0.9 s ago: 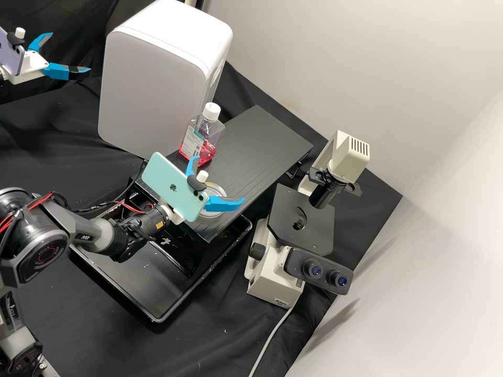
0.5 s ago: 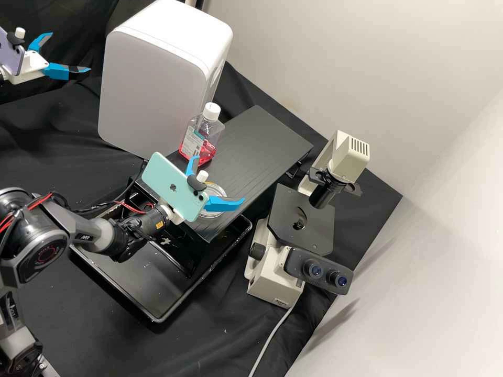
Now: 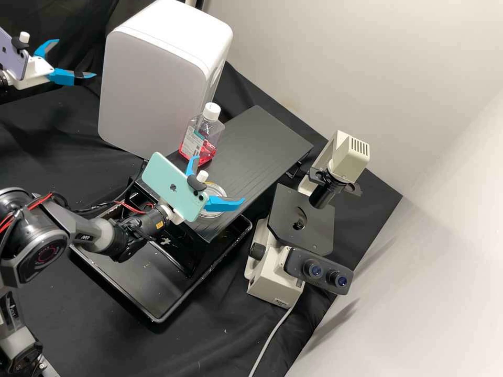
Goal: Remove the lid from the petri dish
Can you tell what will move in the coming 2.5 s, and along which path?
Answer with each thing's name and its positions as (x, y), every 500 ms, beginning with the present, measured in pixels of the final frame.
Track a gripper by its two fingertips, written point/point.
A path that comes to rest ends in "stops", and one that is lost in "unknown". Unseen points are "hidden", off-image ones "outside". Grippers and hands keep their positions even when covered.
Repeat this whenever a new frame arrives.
robot's left gripper: (93, 80)/(57, 47) (107, 120)/(86, 85) (97, 153)/(89, 115) (89, 172)/(91, 131) (84, 184)/(91, 142) (83, 191)/(92, 149)

